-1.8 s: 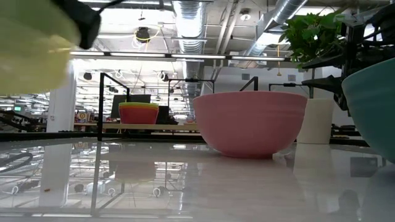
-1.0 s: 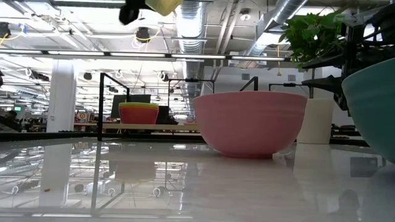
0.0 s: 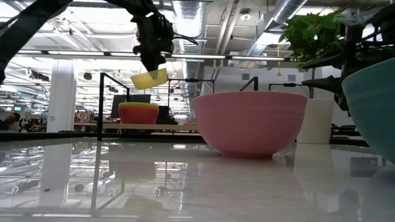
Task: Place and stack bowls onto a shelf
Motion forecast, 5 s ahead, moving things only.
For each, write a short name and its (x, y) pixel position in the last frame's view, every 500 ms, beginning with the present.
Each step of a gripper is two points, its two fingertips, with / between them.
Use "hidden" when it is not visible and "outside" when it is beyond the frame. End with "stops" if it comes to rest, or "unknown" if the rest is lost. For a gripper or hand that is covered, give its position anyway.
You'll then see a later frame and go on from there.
translucent yellow bowl: (149, 79) (145, 84) (140, 89) (136, 93) (136, 97) (138, 99) (138, 105) (138, 109) stops
robot's left gripper: (156, 80)/(156, 80) (150, 81)/(150, 81) (152, 90)/(152, 90) (146, 97)/(146, 97) (148, 100)/(148, 100) (150, 100)/(150, 100) (152, 100)/(150, 99) (156, 100)/(151, 100) (170, 75)/(166, 74) (199, 47)/(202, 38) (189, 49)/(194, 40)
robot's right gripper: (303, 84)/(303, 99) (301, 92)/(303, 107) (301, 97)/(303, 112) stops

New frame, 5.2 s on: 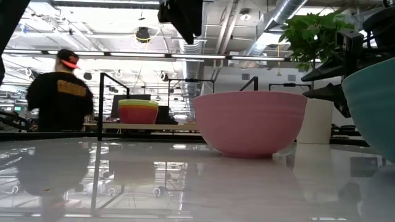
pink bowl: (250, 123) (250, 123) (250, 123) (250, 120) (243, 102) (220, 73) (207, 83) (200, 97) (196, 109) (193, 112) (193, 111)
robot's left gripper: (192, 44)/(198, 37) (220, 65)/(230, 59) (219, 101)/(230, 97) (213, 122)/(221, 120) (222, 102)/(222, 102) (209, 76)/(209, 76) (196, 84)/(196, 84) (198, 96)/(198, 96) (191, 105)/(191, 105) (191, 110)/(191, 110) (190, 111)/(191, 111)

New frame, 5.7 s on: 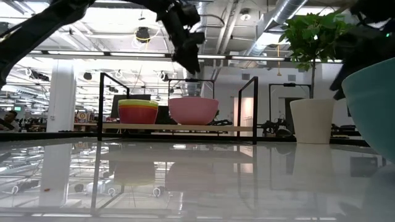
blue bowl: hidden hidden hidden (362, 121) (281, 93) (235, 102) (222, 126) stops
teal bowl: (392, 111) (392, 111) (392, 109) (392, 103) (392, 97) stops
robot's left gripper: (195, 75)/(199, 73) (198, 44)/(202, 37) (198, 31)/(200, 23) (193, 36)/(196, 30) (189, 38)/(193, 32) (182, 42)/(185, 36) (179, 43)/(182, 37) (179, 43)/(182, 37) (181, 42)/(184, 35) (184, 40)/(187, 34) (184, 41)/(187, 34)
robot's right gripper: (328, 106)/(332, 115) (365, 124)/(363, 131) outside (368, 149)/(368, 149) (288, 115)/(288, 115) (240, 118)/(240, 118) (220, 132)/(222, 132) (249, 80)/(251, 84) outside outside outside

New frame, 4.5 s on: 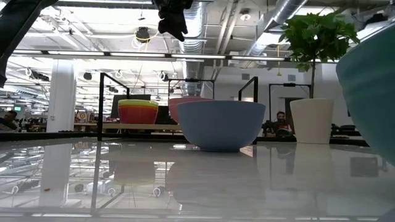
blue bowl: (221, 125) (221, 125) (221, 125) (220, 125) (216, 125) (213, 125) (213, 125) (212, 125) (210, 125) (207, 125) (202, 123)
orange bowl: hidden hidden hidden (342, 128) (322, 127) (305, 127) (297, 127) (291, 126) hidden hidden hidden
teal bowl: (392, 97) (392, 97) (392, 97) (392, 97) (392, 97) (387, 98) (362, 104) (340, 109) (328, 113) (316, 118) (307, 121)
robot's left gripper: (184, 40)/(187, 34) (184, 41)/(187, 34) (184, 40)/(186, 34) (184, 40)/(186, 34) (184, 41)/(186, 35) (185, 41)/(186, 35) (186, 40)/(187, 35) (184, 41)/(187, 36) (191, 32)/(191, 21) (196, 59)/(197, 50) (175, 109)/(180, 106)
robot's right gripper: outside outside (389, 167)/(389, 167) (283, 151)/(283, 151) (283, 92)/(283, 93) outside (380, 156)/(380, 156) (267, 145)/(267, 145) (283, 53)/(283, 54) outside outside

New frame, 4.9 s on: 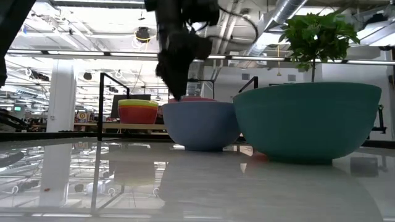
blue bowl: (205, 125) (193, 113) (180, 101) (197, 41) (198, 68) (196, 76) (195, 83) (193, 91) (193, 95) (193, 99) (193, 101)
robot's left gripper: (179, 100)/(183, 96) (172, 119)/(175, 119) (169, 103)/(169, 103) (191, 44)/(191, 44) (183, 64)/(183, 64) (181, 88)/(181, 88) (178, 90)/(178, 90) (180, 89)/(180, 89) (181, 89)/(181, 89) (181, 95)/(181, 95) (183, 96)/(184, 95)

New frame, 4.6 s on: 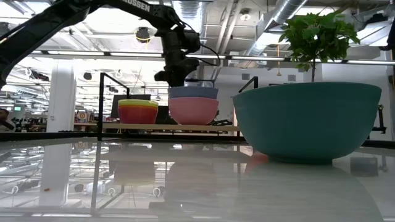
robot's left gripper: (180, 96)/(180, 96) (183, 96)/(186, 95) (186, 82)/(188, 80) (183, 93)/(183, 93) (186, 88)/(186, 88) (201, 58)/(202, 55) (240, 46)/(236, 45) (252, 76)/(242, 77) (260, 88)/(250, 94) (255, 100)/(244, 107) (250, 119)/(244, 123)
robot's right gripper: outside outside outside outside (379, 68)/(381, 72) (333, 80)/(342, 82) (344, 77)/(351, 80) (390, 79)/(393, 84) outside outside outside

